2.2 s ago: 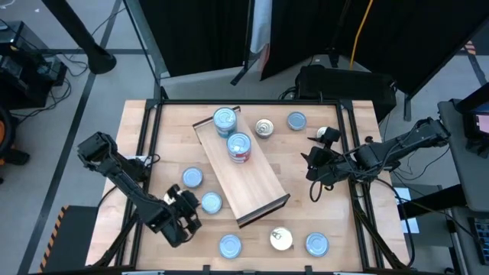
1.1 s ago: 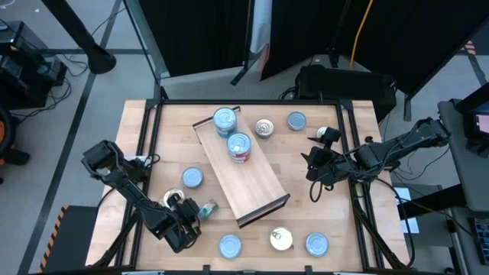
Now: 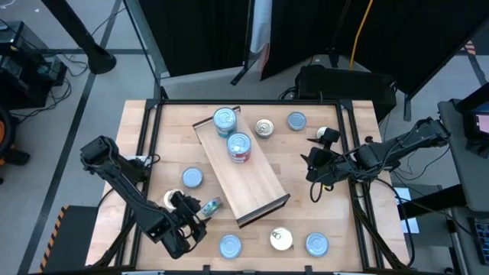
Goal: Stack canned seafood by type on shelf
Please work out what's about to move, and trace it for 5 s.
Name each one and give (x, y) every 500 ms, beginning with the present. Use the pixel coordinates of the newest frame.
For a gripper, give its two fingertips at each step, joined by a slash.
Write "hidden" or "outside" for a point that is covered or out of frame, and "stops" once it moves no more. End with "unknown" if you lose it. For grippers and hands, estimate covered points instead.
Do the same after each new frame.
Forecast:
blue-lidded tuna can: (212, 207) (208, 210) (209, 212) (225, 195) (241, 178) (244, 176) stops
robot's left gripper: (200, 201)/(211, 217) (198, 201)/(208, 217) (206, 211)/(209, 217) (211, 190)/(214, 198) (239, 176)/(239, 183) (243, 174)/(241, 182) (242, 172)/(241, 187) (240, 172)/(240, 185) (240, 170)/(239, 181) (240, 179)/(241, 192) (210, 170)/(217, 181)
robot's right gripper: (301, 154)/(307, 140) (301, 154)/(307, 140) (301, 154)/(307, 140) (301, 154)/(307, 140) (301, 154)/(307, 140) (301, 154)/(307, 139) (301, 154)/(307, 140) (300, 155)/(306, 141) (297, 153)/(303, 138) (301, 134)/(306, 125) (305, 112)/(305, 112)

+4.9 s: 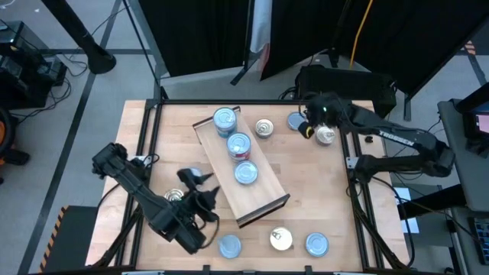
silver pull-tab can: (325, 136) (325, 136) (325, 136) (328, 137) (334, 141) stops
robot's right gripper: (304, 112)/(304, 111) (305, 125)/(305, 125) (302, 126)/(302, 126) (306, 131)/(306, 131) (313, 137)/(313, 137) (302, 132)/(300, 118) (302, 129)/(298, 116) (305, 129)/(301, 117) (307, 127)/(305, 121) (299, 130)/(298, 123) (292, 142)/(292, 135)

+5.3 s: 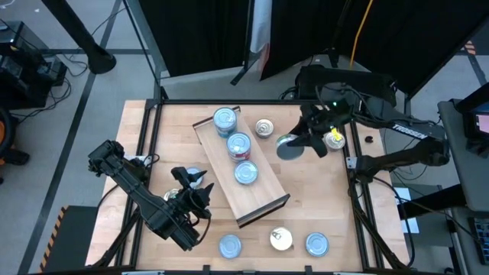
blue-lidded tuna can: (290, 147) (264, 172) (244, 179) (242, 176) (245, 175) (245, 172) stops
robot's left gripper: (206, 170)/(212, 182) (206, 170)/(212, 182) (206, 171)/(212, 183) (206, 173)/(211, 185) (206, 173)/(211, 185) (206, 173)/(211, 185) (206, 173)/(211, 185) (194, 183)/(201, 195) (192, 172)/(192, 173) (187, 175)/(187, 176) (182, 171)/(182, 171)
robot's right gripper: (287, 145)/(285, 139) (260, 169)/(258, 163) (240, 176)/(240, 170) (239, 173)/(239, 167) (240, 173)/(241, 165) (242, 174)/(245, 158) (248, 175)/(253, 155) (281, 176)/(286, 153) (289, 178)/(296, 157) stops

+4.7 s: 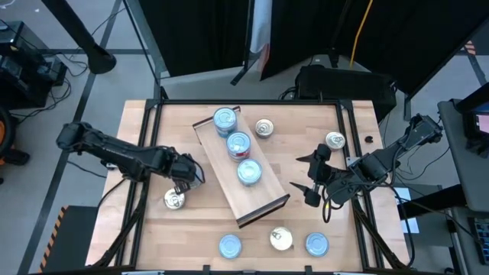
blue-lidded tuna can: (193, 177) (193, 177) (193, 177) (189, 178) (192, 175) (199, 170) (201, 169) (202, 169) (193, 168) (188, 163) (187, 154)
robot's left gripper: (182, 172)/(183, 172) (182, 171)/(182, 171) (182, 172)/(182, 172) (181, 174)/(181, 174) (179, 173)/(179, 173) (187, 171)/(187, 171) (190, 171)/(190, 171) (190, 172)/(190, 172) (187, 176)/(187, 176) (194, 188)/(194, 188) (189, 158)/(194, 161)

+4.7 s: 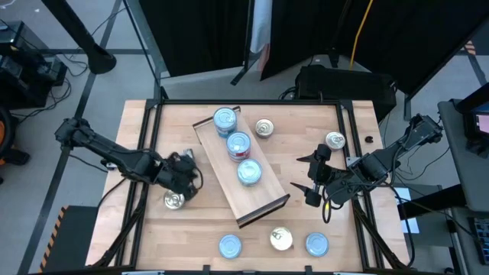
blue-lidded tuna can: (188, 159) (186, 150) (188, 154) hidden hidden hidden (231, 192) (235, 187) (235, 186) (250, 175) (252, 173)
robot's left gripper: (197, 175)/(198, 176) (180, 152)/(190, 154) (176, 150)/(192, 151) (182, 156)/(191, 157) (185, 172)/(190, 177) (213, 179)/(214, 189) (233, 189)/(233, 197) (237, 184)/(236, 193) (237, 179)/(237, 190) (222, 175)/(227, 199) (213, 169)/(222, 194)
robot's right gripper: (291, 182)/(297, 160) (291, 183)/(296, 161) (291, 183)/(296, 161) (291, 182)/(297, 160) (287, 185)/(291, 162) (266, 196)/(265, 169) (248, 204)/(248, 177) (240, 197)/(241, 173) (241, 190)/(241, 182) (255, 180)/(255, 172) (258, 177)/(256, 170)

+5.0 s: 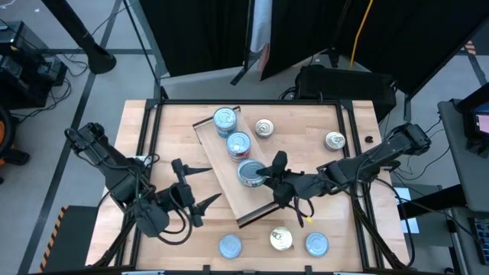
robot's left gripper: (213, 169)/(222, 194) (213, 170)/(221, 194) (216, 174)/(224, 198) (217, 178)/(224, 202) (218, 181)/(224, 205) (218, 189)/(222, 213) (215, 199)/(219, 223) (220, 236)/(218, 256) (221, 246)/(221, 257) (220, 254)/(219, 261) (221, 252)/(221, 252)
robot's right gripper: (258, 177)/(256, 170) (256, 175)/(254, 168) (253, 177)/(252, 164) (255, 177)/(255, 160) (258, 179)/(258, 159) (258, 182)/(259, 163) (257, 180)/(259, 160) (260, 181)/(262, 161) (257, 181)/(260, 162) (261, 192)/(262, 172) (265, 201)/(265, 181)

